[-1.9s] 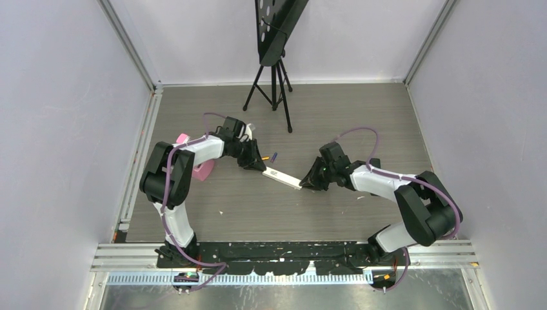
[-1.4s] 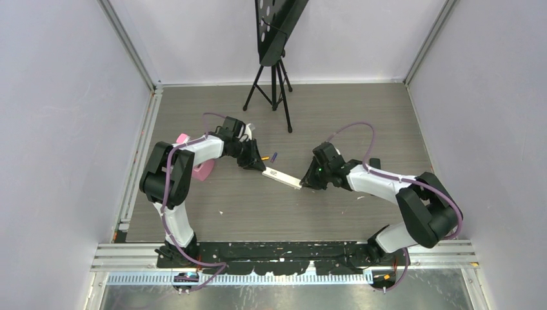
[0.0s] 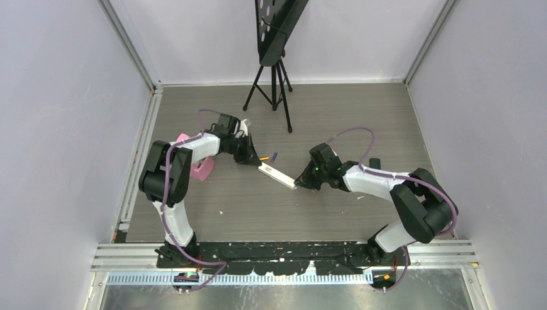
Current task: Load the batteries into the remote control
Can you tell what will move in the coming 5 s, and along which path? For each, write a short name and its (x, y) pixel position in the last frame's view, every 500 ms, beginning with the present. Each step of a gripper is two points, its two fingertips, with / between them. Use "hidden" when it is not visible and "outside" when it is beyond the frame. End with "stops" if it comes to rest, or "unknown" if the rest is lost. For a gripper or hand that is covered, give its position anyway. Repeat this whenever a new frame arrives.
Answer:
white remote control: (277, 176) (277, 176) (277, 176) (279, 176) (295, 170) (337, 151) (337, 146) stops
black remote control: (375, 177) (375, 177) (375, 177) hidden (375, 177) (375, 177) (375, 177) (375, 177) (376, 177) (371, 174) (328, 165)
blue-purple battery: (274, 157) (274, 157) hidden hidden hidden (293, 155) stops
robot's left gripper: (262, 165)/(262, 165) (254, 167)/(261, 165) (233, 150)/(253, 145) (233, 148)/(253, 143) (231, 149)/(250, 145) (230, 150)/(250, 147) (229, 151)/(249, 148) (229, 153)/(249, 150) (230, 155)/(249, 152) (234, 158)/(253, 154) (248, 158)/(263, 152)
robot's right gripper: (296, 184)/(296, 184) (296, 183)/(297, 184) (276, 173)/(291, 169) (278, 180)/(286, 174) (291, 172)/(298, 168) (336, 152)/(343, 152) (334, 148)/(352, 151) (370, 168)/(388, 180) (370, 172)/(383, 184) (367, 172)/(375, 178) (323, 162)/(333, 165)

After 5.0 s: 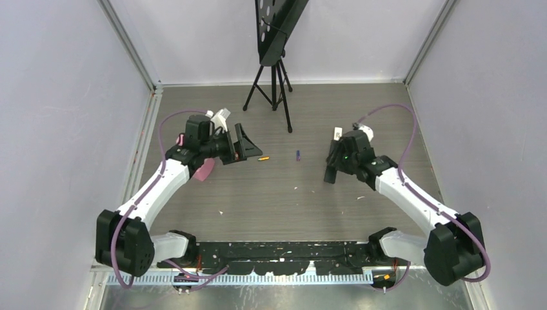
black remote control: (332, 164) (283, 179) (276, 170) (272, 157) (268, 144) (267, 146) (263, 142) (256, 141) (254, 142) (252, 145) (250, 150)
black battery cover: hidden hidden hidden hidden (281, 158) (280, 159) (277, 154) (272, 152) (269, 154) (266, 155) (272, 154)
robot's left gripper: (247, 158)/(262, 152) (265, 165)/(276, 159) (271, 161)/(272, 160) (267, 142)/(268, 140) (264, 135)/(264, 134) (260, 137)/(260, 135) (257, 135)/(257, 133) (248, 132)/(248, 130) (247, 135)/(248, 133) (247, 138)/(248, 137) (246, 142)/(248, 141)
robot's right gripper: (328, 161)/(337, 164) (278, 178)/(286, 175) (266, 172)/(278, 167) (272, 153)/(288, 162) (268, 143)/(271, 149) (268, 147)/(268, 149) (267, 145)/(269, 147) (268, 149)/(271, 153) (268, 155)/(270, 157) stops

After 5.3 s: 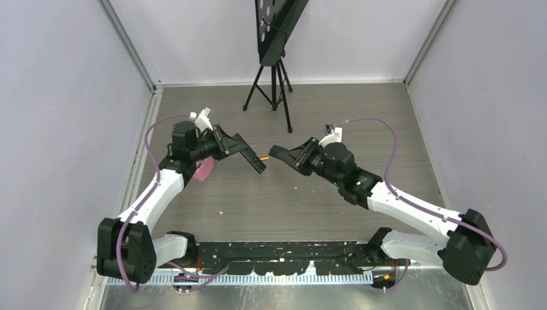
black remote control: (250, 153) (255, 152) (257, 154) (260, 157) (263, 159) (265, 162) (264, 158) (263, 153) (259, 153) (252, 160) (248, 162)
black battery cover: (279, 153) (296, 183) (297, 187) (298, 190) stops
robot's left gripper: (245, 147)/(246, 146) (251, 144)/(252, 144) (252, 142)/(253, 142) (259, 148)/(260, 149) (263, 152)/(263, 153) (263, 152)/(263, 154) (264, 156)/(264, 157) (266, 141)/(265, 144) (269, 141)/(269, 142) (254, 152)/(256, 152) (252, 154)/(254, 154)
robot's right gripper: (280, 155)/(281, 156) (294, 183)/(296, 184) (292, 183)/(306, 190) (268, 176)/(275, 172) (262, 183)/(265, 179) (278, 167)/(285, 158) (263, 179)/(264, 178) (258, 167)/(259, 166) (258, 167)/(265, 164) (298, 152)/(311, 155) (296, 154)/(307, 155)

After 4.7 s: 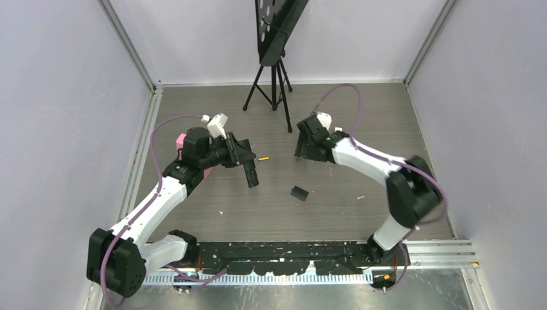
black remote control: (249, 163) (248, 161) (249, 162) (252, 155) (257, 148) (261, 141) (261, 142) stops
blue-purple battery: (297, 155) (297, 155) (299, 155) (289, 155) (277, 155) (267, 155) (267, 156) (265, 156) (264, 156) stops
robot's left gripper: (252, 155)/(254, 155) (252, 153)/(254, 153) (253, 154)/(255, 154) (258, 147)/(260, 147) (266, 132)/(266, 131) (266, 132)/(267, 131) (265, 133)/(266, 132) (266, 133)/(266, 132) (265, 133)/(266, 132) stops
robot's right gripper: (299, 153)/(312, 155) (297, 154)/(305, 154) (302, 154)/(302, 154) (291, 145)/(291, 145) (268, 156)/(269, 155) (269, 151)/(269, 151) (269, 154)/(270, 154) (267, 155)/(268, 155) (264, 157)/(264, 157) (263, 161)/(263, 161) (260, 161)/(261, 161)

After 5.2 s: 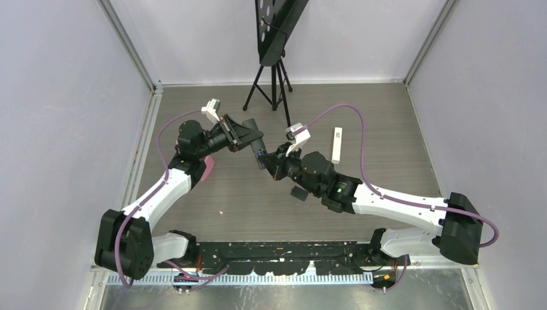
black remote control: (256, 144) (256, 143) (252, 143) (250, 143) (248, 142) (246, 142) (245, 143) (245, 145) (248, 146) (249, 144) (248, 140)
blue-purple battery: (261, 157) (260, 156) (256, 158) (254, 157) (252, 157) (249, 156) (247, 157) (248, 159) (251, 159) (253, 158) (248, 156)
robot's left gripper: (262, 134)/(263, 133) (262, 132)/(262, 131) (258, 133)/(259, 131) (254, 134)/(255, 131) (252, 132)/(252, 128) stops
robot's right gripper: (261, 159)/(261, 159) (260, 158)/(260, 158) (255, 160)/(256, 160) (253, 162)/(254, 162) (252, 160)/(252, 160) (250, 161)/(250, 161) (248, 160)/(249, 160) (248, 163)/(249, 162) (251, 168)/(255, 166) (250, 168)/(257, 164) (253, 164)/(264, 160)

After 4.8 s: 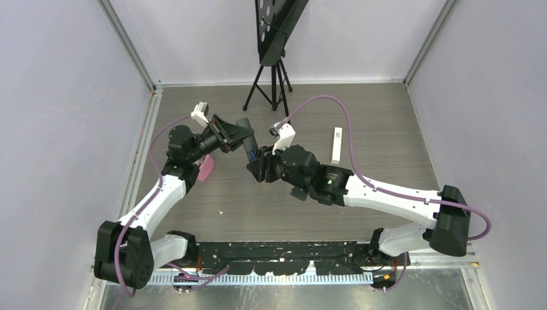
black remote control: (249, 143) (248, 138) (248, 134) (245, 140) (236, 151) (230, 154) (228, 156) (229, 156) (226, 154) stops
blue-purple battery: (253, 157) (243, 156) (233, 182) (228, 251) (231, 252) (231, 252) hidden hidden hidden hidden hidden
robot's left gripper: (252, 132)/(252, 129) (252, 129)/(252, 126) (249, 118)/(248, 117) (247, 130)/(247, 129) (235, 140)/(237, 139) (229, 145)/(231, 144) (230, 146)/(231, 145) (230, 146)/(232, 144) (226, 145)/(228, 143) stops
robot's right gripper: (250, 166)/(259, 162) (255, 163)/(265, 159) (267, 160)/(284, 159) (271, 168)/(286, 168) (254, 223)/(265, 212) (234, 258)/(239, 243) (230, 255)/(232, 250) (236, 241)/(237, 238) (269, 202)/(272, 201) (277, 195)/(281, 196) (272, 190)/(281, 189)

